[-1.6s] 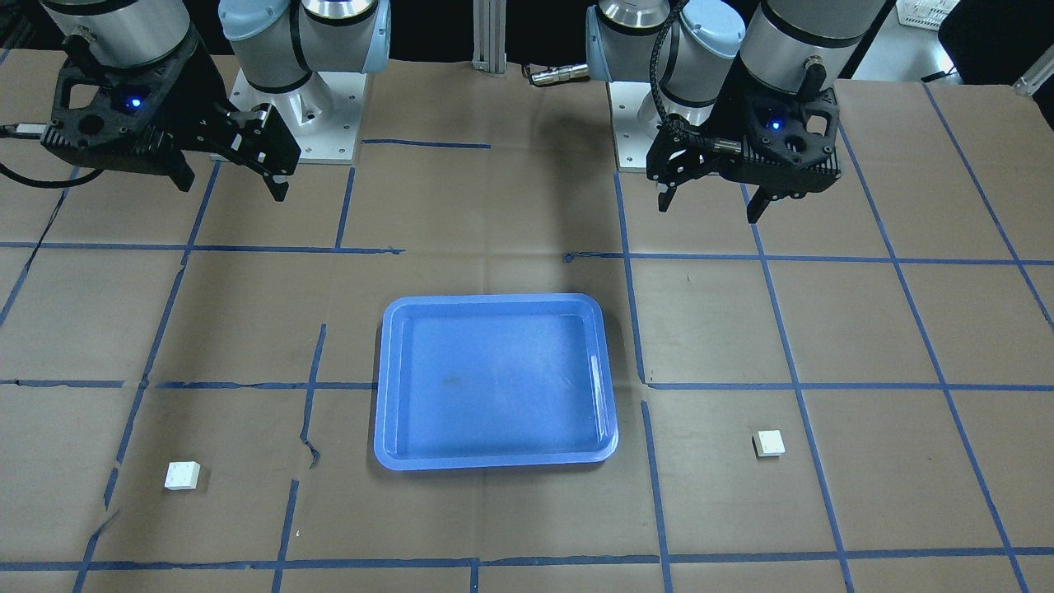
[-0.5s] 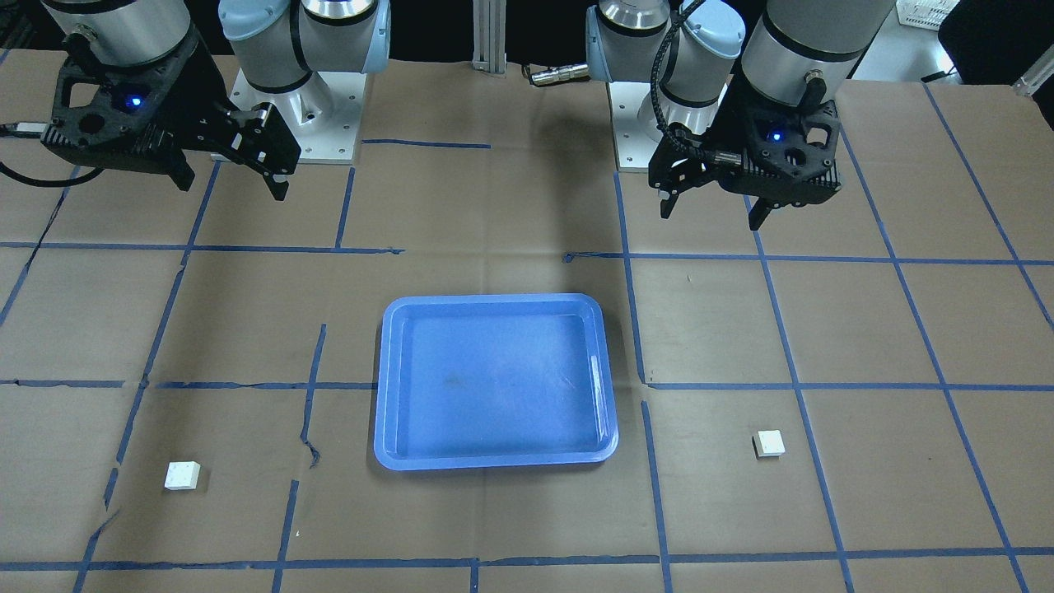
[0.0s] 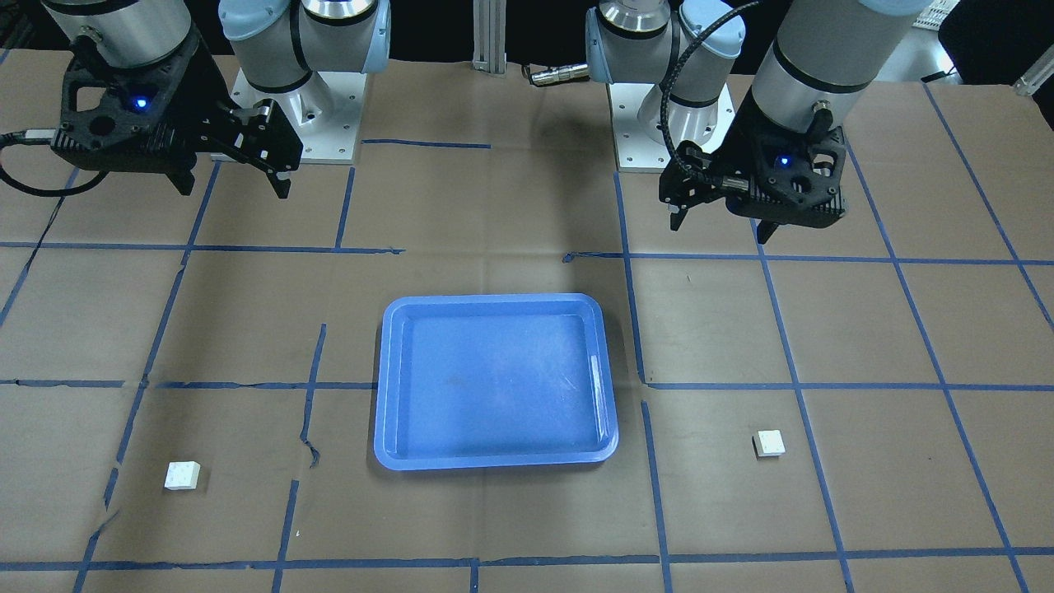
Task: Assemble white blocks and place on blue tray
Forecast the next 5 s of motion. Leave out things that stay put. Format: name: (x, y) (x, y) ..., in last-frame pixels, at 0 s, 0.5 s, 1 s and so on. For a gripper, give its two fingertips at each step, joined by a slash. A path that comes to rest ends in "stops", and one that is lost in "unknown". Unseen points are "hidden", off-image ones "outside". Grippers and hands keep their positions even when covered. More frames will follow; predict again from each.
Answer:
small white block: (769, 443) (769, 443) (769, 443) (769, 443) (767, 442) (759, 439) (751, 437) hidden hidden hidden (529, 381)
robot's left gripper: (756, 242)/(678, 230) (786, 349)/(713, 343) (807, 424)/(741, 424) (816, 439)/(755, 436) (803, 448)/(748, 445) (785, 447)/(752, 445) (752, 437)/(729, 432) (670, 418)/(653, 399) (597, 395)/(593, 372) (543, 382)/(544, 360) (523, 381)/(524, 360)
robot's right gripper: (283, 194)/(195, 191) (279, 196)/(187, 215) (256, 199)/(177, 248) (166, 244)/(119, 317) (72, 317)/(37, 398) (77, 364)/(52, 446) (126, 400)/(106, 476) (170, 426)/(152, 495) (185, 433)/(170, 498) (190, 434)/(177, 498) (192, 442)/(182, 493)

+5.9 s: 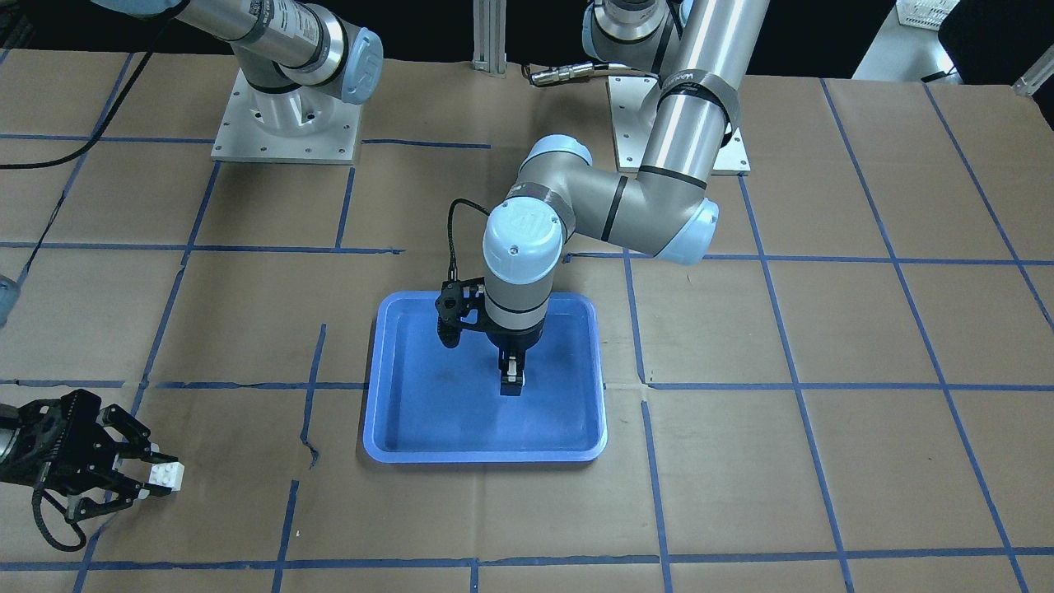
small white block: (166, 476) (205, 438) (245, 400) (284, 362) (347, 363) (412, 370) (470, 375) (478, 374) (485, 373) stops
robot's left gripper: (507, 385)/(508, 347) (510, 382)/(510, 331) (549, 320)/(541, 264) (618, 277)/(591, 221) (668, 261)/(604, 225) (728, 228)/(649, 219) (744, 215)/(666, 215) stops
robot's right gripper: (175, 463)/(169, 489) (155, 448)/(146, 476) (191, 389)/(182, 416) (289, 348)/(282, 374) (399, 348)/(393, 372) (458, 355)/(454, 377) (477, 368)/(474, 389) (489, 366)/(486, 386) (494, 363)/(492, 383) stops

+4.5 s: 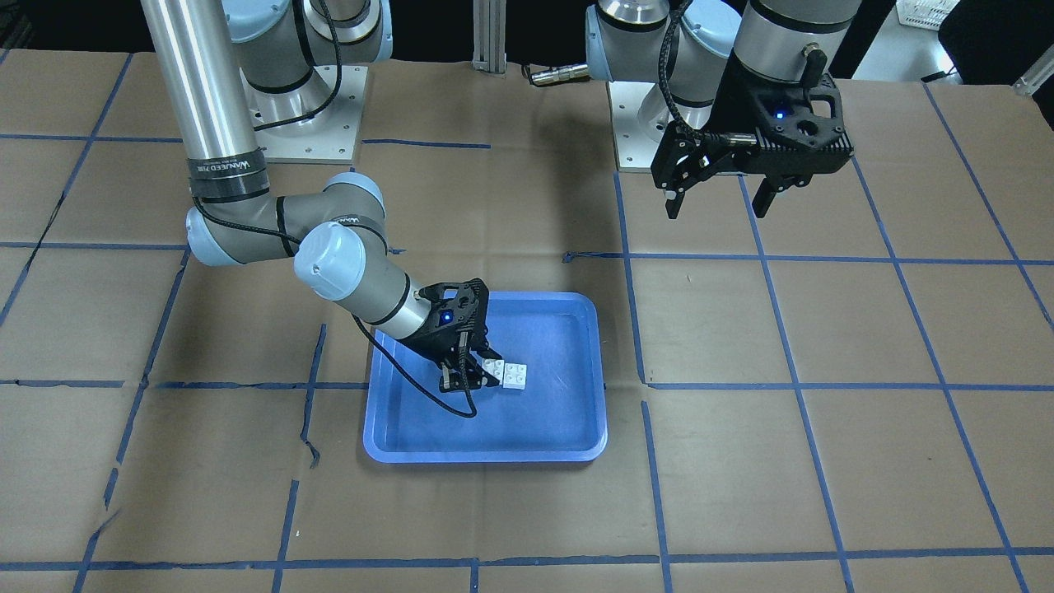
robot's right gripper: (498, 362)/(495, 382) (499, 362)/(496, 382) (498, 362)/(495, 383) (499, 363)/(495, 383) (499, 363)/(496, 384) (499, 363)/(495, 383) (499, 363)/(496, 383) (498, 362)/(495, 383) (498, 356)/(494, 388) (497, 347)/(488, 401) (490, 345)/(476, 401)

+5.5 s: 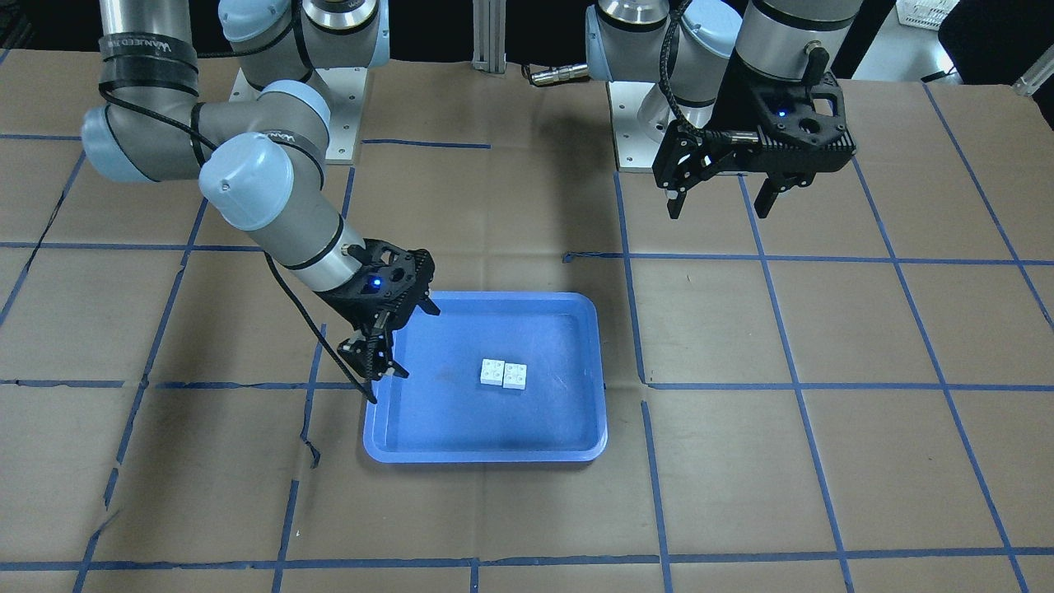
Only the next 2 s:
robot's right gripper: (436, 316)/(407, 372) (374, 300)/(320, 347) (308, 276)/(231, 308) (219, 225)/(124, 241) (228, 197)/(136, 192)

